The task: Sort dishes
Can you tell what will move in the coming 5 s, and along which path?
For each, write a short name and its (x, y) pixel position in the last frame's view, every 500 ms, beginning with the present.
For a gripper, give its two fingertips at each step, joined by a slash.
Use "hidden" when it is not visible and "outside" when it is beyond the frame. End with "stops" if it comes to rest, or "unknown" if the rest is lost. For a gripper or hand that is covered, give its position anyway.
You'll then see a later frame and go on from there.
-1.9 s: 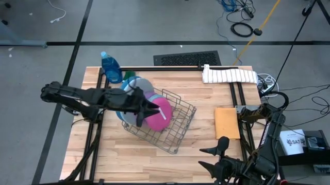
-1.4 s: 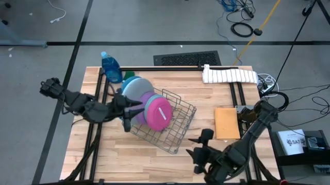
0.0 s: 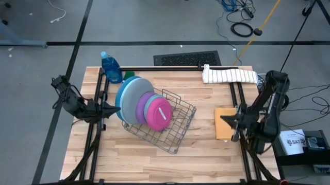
robot's left gripper: (121, 110)/(121, 110) (117, 101)/(117, 101) (119, 106)/(119, 106) (121, 110)/(121, 110) (124, 127)/(124, 127) (125, 131)/(125, 131) stops
robot's right gripper: (220, 118)/(220, 118) (223, 108)/(223, 108) (219, 109)/(219, 109) (217, 111)/(217, 111) (217, 114)/(217, 114) (217, 119)/(217, 119) (217, 120)/(217, 120) (216, 129)/(216, 128) (218, 134)/(218, 134) (221, 139)/(221, 138) (221, 139)/(221, 139)

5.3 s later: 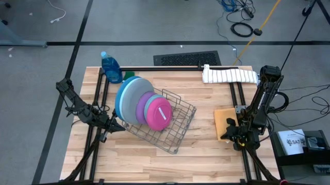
robot's right gripper: (221, 139)/(221, 139) (219, 136)/(219, 136) (222, 129)/(222, 129) (223, 146)/(223, 146) (230, 148)/(230, 148) (219, 133)/(219, 133) (215, 128)/(215, 127) stops

